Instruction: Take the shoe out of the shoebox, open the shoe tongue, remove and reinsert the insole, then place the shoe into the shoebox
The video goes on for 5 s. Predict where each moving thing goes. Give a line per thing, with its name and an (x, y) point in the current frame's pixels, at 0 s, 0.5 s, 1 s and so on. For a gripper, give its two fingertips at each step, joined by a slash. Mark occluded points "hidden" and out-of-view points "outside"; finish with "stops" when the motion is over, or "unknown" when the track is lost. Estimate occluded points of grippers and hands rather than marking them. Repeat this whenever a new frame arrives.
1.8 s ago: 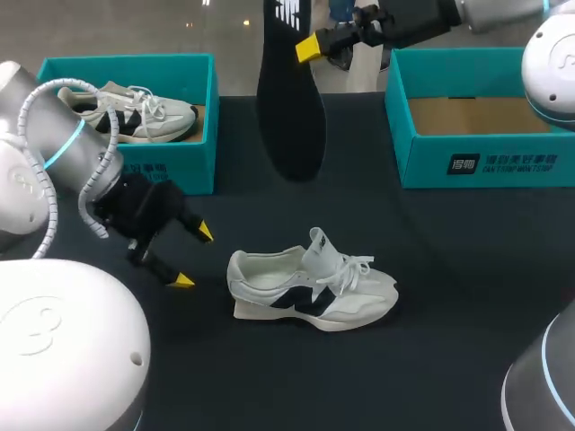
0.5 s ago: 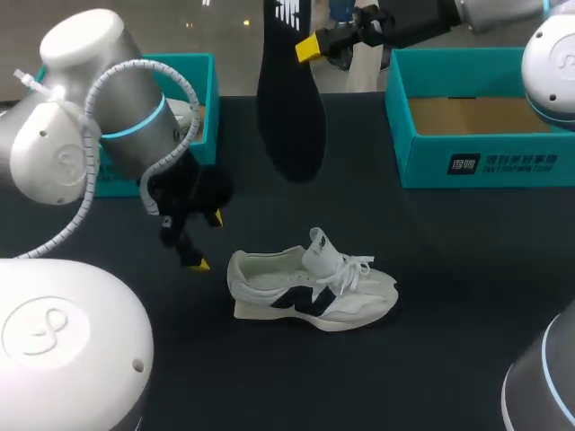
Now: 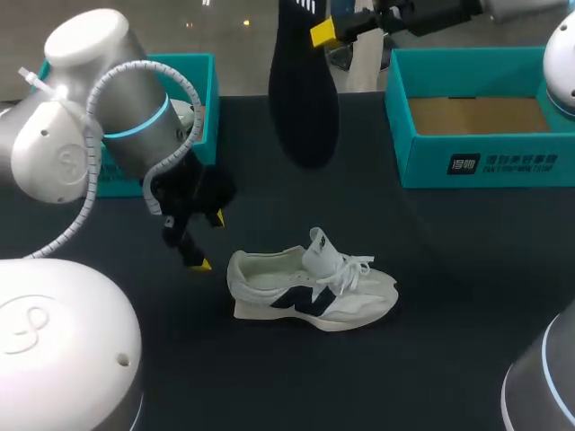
white sneaker: (311, 288) (311, 288) (311, 288) (311, 288) (311, 288) (306, 294) (296, 304) (280, 312) (259, 317) (266, 320) (273, 323)
black and blue insole: (304, 75) (326, 63) (330, 61) (331, 61) (331, 61) (331, 59) (332, 54) (351, 38) stops
left gripper: (211, 269)/(224, 227) (211, 269)/(224, 227) (225, 261)/(236, 218) (254, 267)/(265, 228) (273, 273)/(285, 250) (272, 271)/(277, 263) (269, 269)/(274, 262) (267, 266)/(276, 260) (265, 271)/(275, 272) (274, 277)/(286, 278) (282, 283)/(298, 283)
right gripper: (312, 38)/(314, 44) (336, 22)/(338, 28) (341, 21)/(342, 27) (341, 21)/(343, 27) (341, 22)/(343, 28) (342, 19)/(344, 25) (344, 13)/(346, 19) outside outside outside outside

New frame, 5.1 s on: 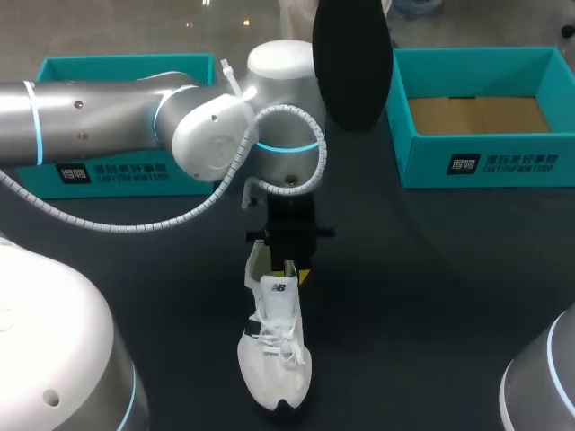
black and blue insole: (352, 35) (352, 35) (352, 35) (352, 35) (352, 35) (352, 35) (352, 35) (352, 35) (352, 35) (341, 72) (324, 103)
left gripper: (284, 285)/(300, 285) (277, 268)/(323, 253) (253, 244)/(296, 208) (232, 237)/(265, 190) (235, 232)/(257, 182) (242, 222)/(253, 170) (264, 197)/(265, 147) (276, 171)/(278, 120) (276, 170)/(278, 120) (272, 166)/(271, 119) (269, 167)/(267, 122)
right gripper: outside outside outside outside outside outside outside outside outside (350, 40)/(353, 46) (335, 66)/(338, 72)

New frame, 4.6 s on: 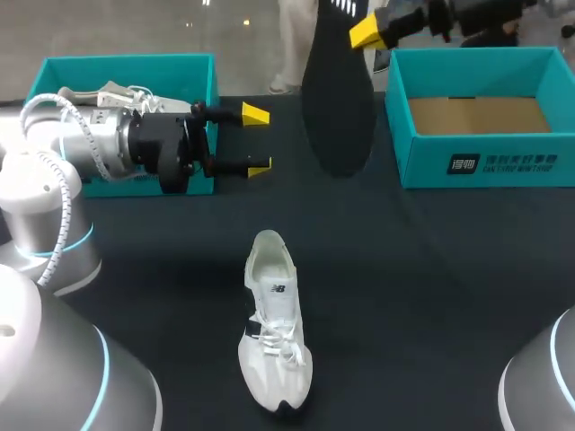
black and blue insole: (339, 81) (321, 109) (303, 137) (284, 160) (268, 160) (269, 165) (269, 170) (271, 174) stops
left gripper: (271, 165)/(270, 119) (268, 168)/(267, 123) (265, 170)/(264, 127) (262, 173)/(263, 132) (262, 173)/(267, 141) (265, 171)/(268, 149) (267, 169)/(270, 158) (270, 170)/(272, 164) stops
right gripper: (350, 40)/(353, 46) (331, 72)/(334, 78) (313, 105)/(315, 111) (293, 131)/(295, 136) (278, 125)/(283, 132) (288, 99)/(307, 113) (298, 74)/(331, 93) (304, 58)/(351, 75) (306, 59)/(366, 59) (305, 67)/(365, 61) (304, 67)/(364, 58)

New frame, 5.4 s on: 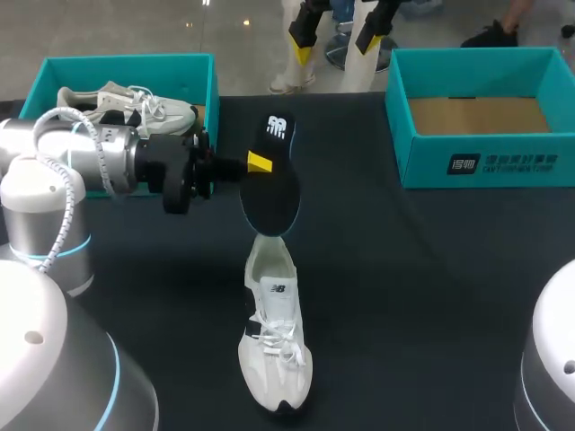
black and blue insole: (270, 176) (274, 178) (261, 170) (257, 165) (258, 159) (255, 154) (255, 154) (256, 155) (261, 156) (264, 159) (265, 163)
left gripper: (270, 172)/(272, 167) (274, 173)/(276, 168) (262, 173)/(264, 165) (262, 172)/(262, 165) (262, 168)/(260, 163) (256, 161)/(255, 159) (253, 159)/(252, 160) (253, 155)/(253, 159) (259, 149)/(258, 154) (264, 146)/(262, 151) (265, 148)/(263, 153)

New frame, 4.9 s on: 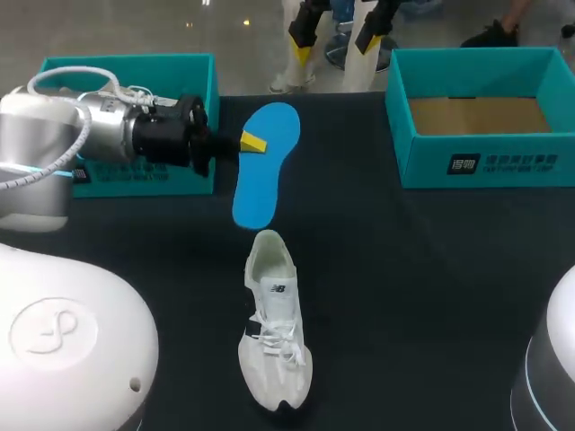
black and blue insole: (265, 163) (264, 163) (264, 159) (261, 148) (251, 142) (254, 137) (252, 139) (231, 121) (229, 162) stops
left gripper: (266, 147)/(263, 153) (263, 148)/(261, 154) (264, 144)/(262, 149) (260, 136)/(258, 141) (248, 138)/(247, 142) (251, 144)/(250, 145) (250, 145)/(249, 147) (227, 138)/(227, 135) (226, 176)/(226, 171) (226, 173)/(226, 168) (225, 173)/(227, 165)

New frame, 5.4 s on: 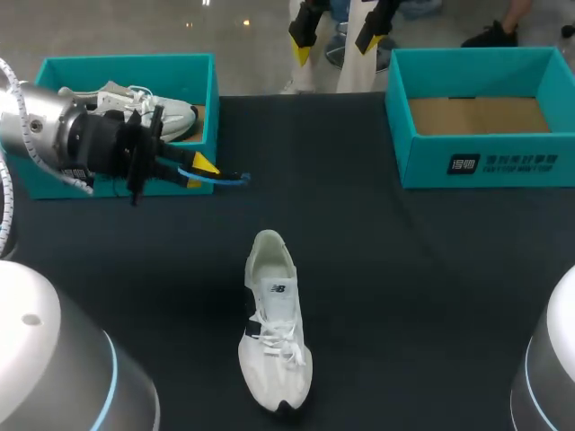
black and blue insole: (216, 178) (223, 188) (223, 190) (218, 186) (214, 183) (227, 166) (238, 152) stops
left gripper: (214, 184)/(220, 172) (219, 192)/(224, 182) (219, 192)/(223, 183) (215, 187)/(218, 179) (212, 181)/(214, 174) (225, 165)/(227, 159) (237, 153)/(238, 147) stops
right gripper: (303, 66)/(363, 55) (303, 66)/(363, 55) (303, 66)/(363, 55) (303, 66)/(363, 55) (303, 66)/(363, 55) (303, 66)/(363, 55) (303, 66)/(363, 55) (300, 62)/(360, 53) (295, 57)/(352, 57) (298, 56)/(343, 76) (307, 57)/(337, 90)

